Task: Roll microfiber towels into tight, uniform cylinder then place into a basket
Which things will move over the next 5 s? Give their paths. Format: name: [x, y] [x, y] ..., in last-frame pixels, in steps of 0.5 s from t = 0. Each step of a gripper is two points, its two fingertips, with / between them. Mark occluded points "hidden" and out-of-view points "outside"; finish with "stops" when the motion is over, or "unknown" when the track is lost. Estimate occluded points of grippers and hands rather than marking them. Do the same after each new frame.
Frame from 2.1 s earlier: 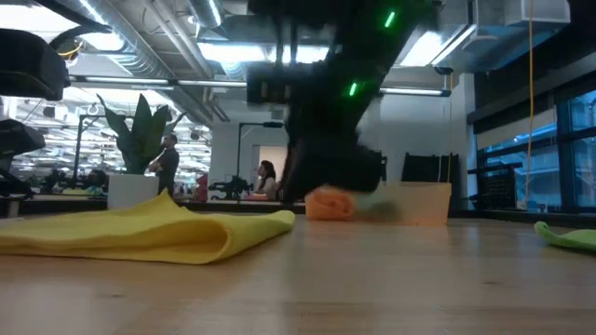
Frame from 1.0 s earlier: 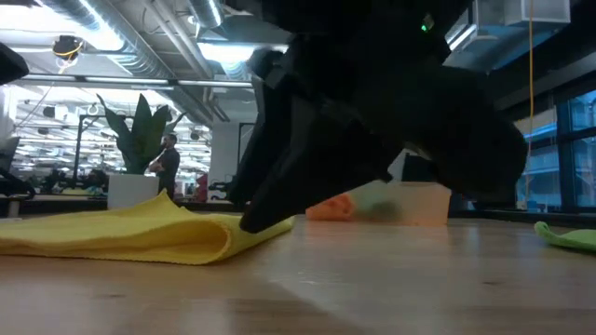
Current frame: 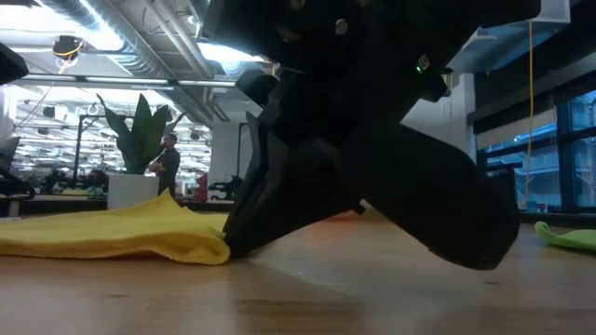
yellow microfiber towel: [142, 233] [144, 212] [116, 191] [93, 177] [93, 176] [93, 181] [96, 178] [95, 170] [91, 177] [88, 197] [92, 211]
robot's right gripper: [228, 254]/[227, 252] [208, 181]/[208, 180] [148, 130]/[148, 130] [82, 104]/[82, 104] [81, 100]/[81, 100] [88, 114]/[88, 114] [88, 117]/[88, 117] [63, 75]/[63, 75] [40, 105]/[40, 104] outside outside

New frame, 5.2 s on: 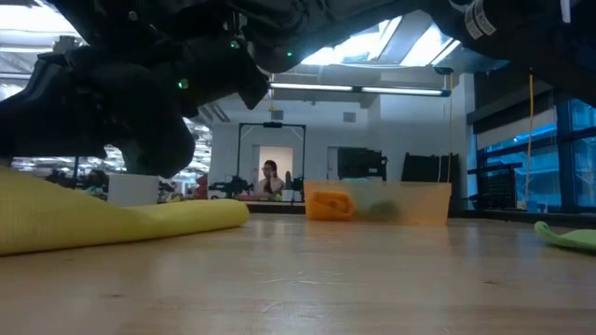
yellow microfiber towel: [93, 216] [95, 217] [96, 219] [100, 221] [107, 224] [107, 224] [107, 224] [107, 224] [110, 226] [120, 233] [130, 238]
robot's left gripper: outside outside outside outside outside outside outside outside outside [18, 248]/outside [100, 217]/[84, 220]

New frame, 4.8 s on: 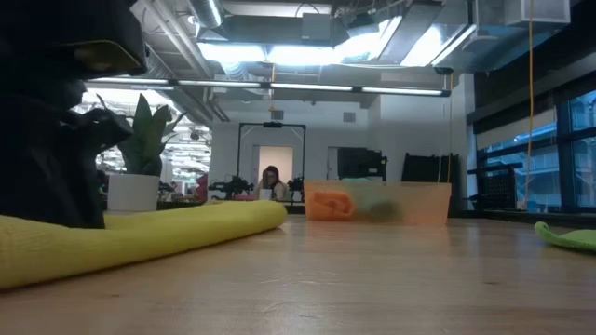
yellow microfiber towel: [130, 239] [130, 236] [130, 236] [130, 236] [130, 236] [130, 236] [126, 235] [121, 232] [118, 229] [108, 210] [100, 192]
robot's left gripper: [91, 254]/[75, 261] [88, 130]/[66, 125] outside outside outside outside outside outside outside outside outside
robot's right gripper: outside outside [121, 39]/[121, 34] [69, 197]/[73, 166] [47, 257]/[53, 209] [65, 293]/[67, 243] [95, 292]/[96, 273] [70, 264]/[70, 263] [65, 224]/[65, 224] [68, 200]/[68, 200] [89, 129]/[89, 129]

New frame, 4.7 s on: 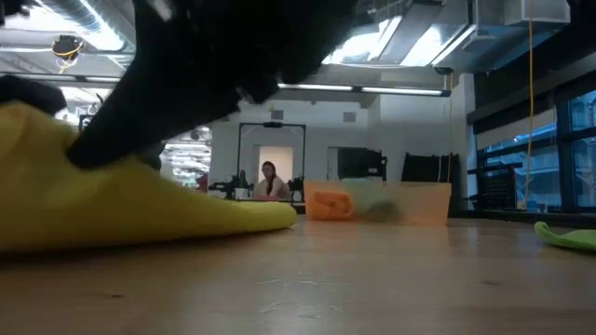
yellow microfiber towel: [102, 197] [99, 188] [98, 185] [98, 185] [99, 181] [101, 177] [104, 175] [106, 174] [107, 166] [114, 167] [126, 191]
robot's right gripper: [77, 159]/[77, 159] [93, 133]/[93, 133] [92, 129]/[93, 130] [94, 131]/[95, 131] [98, 118]/[99, 119] [106, 127]/[108, 128] [117, 132]/[118, 133] [112, 126]/[114, 126] [94, 77]/[95, 78] [100, 83]/[102, 84] [154, 159]/[155, 159]

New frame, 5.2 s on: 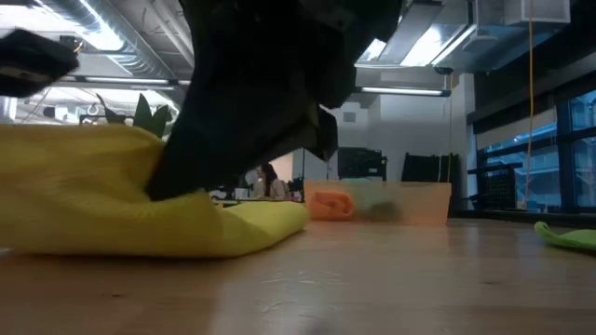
yellow microfiber towel: [130, 205] [158, 212] [190, 212] [212, 208] [233, 204] [250, 200] [251, 202] [250, 203] [258, 203] [273, 204] [286, 204]
robot's left gripper: outside [50, 208]/[50, 208] [85, 204]/[85, 204] [131, 189]/[131, 189] [121, 190]/[121, 190] [156, 183]/[156, 183] [157, 185]/[157, 185] [158, 187]/[158, 187] [158, 187]/[158, 187] [177, 188]/[177, 188] [221, 183]/[221, 183]
robot's right gripper: [158, 200]/[159, 201] [182, 216]/[183, 216] [241, 232]/[242, 232] [259, 246]/[260, 246] [268, 194]/[270, 194] [289, 206]/[291, 206] [270, 209]/[292, 209] [240, 158]/[261, 160] [231, 165]/[247, 165] [276, 174]/[277, 174] [322, 187]/[323, 187]

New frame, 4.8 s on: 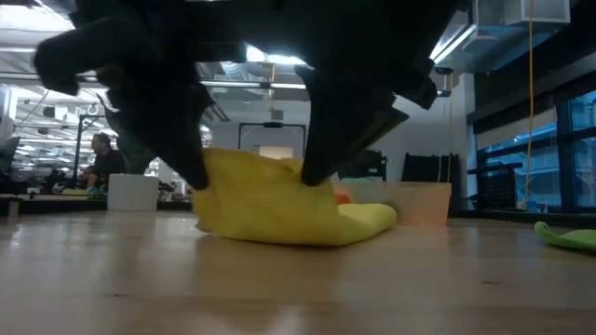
yellow microfiber towel: [281, 204] [293, 205] [305, 207] [312, 208] [305, 210] [249, 212] [168, 218] [168, 216] [170, 212] [164, 218] [205, 228]
robot's left gripper: [203, 185]/[203, 185] [235, 188]/[235, 188] [247, 189]/[247, 189] [251, 183]/[250, 186] [199, 115]/[197, 115] [140, 69]/[138, 66] [124, 58]/[120, 54] [123, 58]/[120, 53] [123, 58]/[120, 54] [121, 58]/[117, 54] [117, 61]/[113, 56]
robot's right gripper: [310, 183]/[311, 183] [339, 197]/[340, 197] [355, 224]/[356, 223] [357, 227]/[358, 226] [362, 233]/[363, 232] [307, 248]/[308, 247] [291, 259]/[291, 259] [289, 261]/[292, 256] [298, 204]/[302, 204] [282, 179]/[290, 179] [275, 91]/[282, 99]

